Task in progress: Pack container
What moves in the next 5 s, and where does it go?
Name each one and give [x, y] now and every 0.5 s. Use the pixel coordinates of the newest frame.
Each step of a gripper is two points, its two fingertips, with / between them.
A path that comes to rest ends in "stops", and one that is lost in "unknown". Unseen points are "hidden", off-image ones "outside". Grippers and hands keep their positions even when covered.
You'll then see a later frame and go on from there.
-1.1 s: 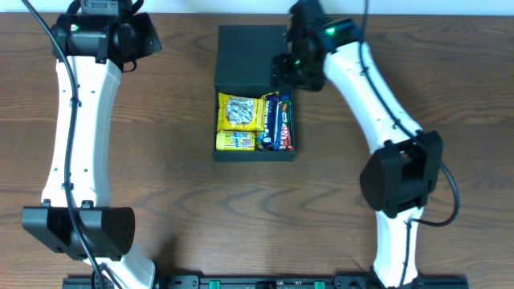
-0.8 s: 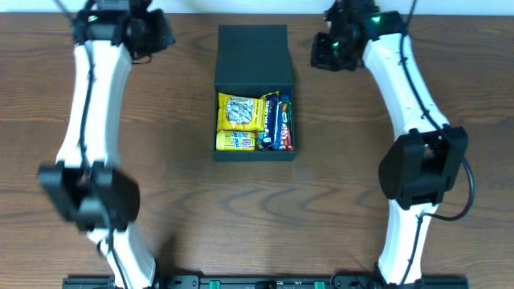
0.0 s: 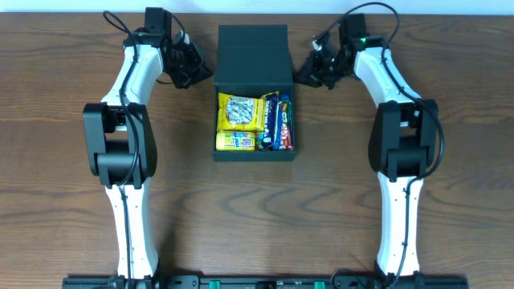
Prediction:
dark green box with hinged lid: [254, 93] [253, 92] [252, 89] [254, 77] [254, 89] [254, 120] stops
left gripper: [211, 75]/[212, 72] [212, 73]/[213, 70] [213, 68]/[213, 65] [213, 48]/[213, 45] [212, 32]/[212, 28] [211, 54]/[211, 51] [192, 101]/[192, 97] [199, 209]/[171, 201] [202, 220]/[156, 211] [180, 195]/[105, 189] [169, 178]/[112, 189]
right gripper: [294, 79]/[294, 75] [289, 77]/[289, 73] [288, 70]/[288, 66] [296, 53]/[297, 46] [302, 43]/[302, 36] [309, 71]/[309, 68] [342, 100]/[342, 97] [335, 234]/[362, 207] [331, 250]/[368, 215] stops

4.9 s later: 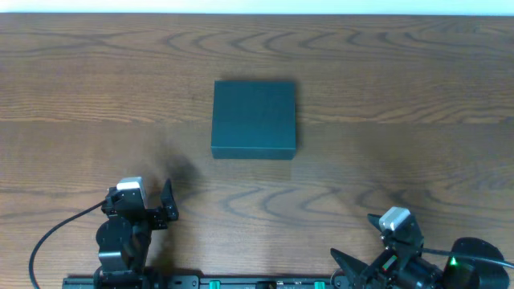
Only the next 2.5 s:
right gripper: [331, 250]/[368, 215] [331, 250]/[368, 215] [332, 240]/[374, 212] [335, 217]/[390, 203] [337, 202]/[399, 197] [337, 202]/[399, 197]

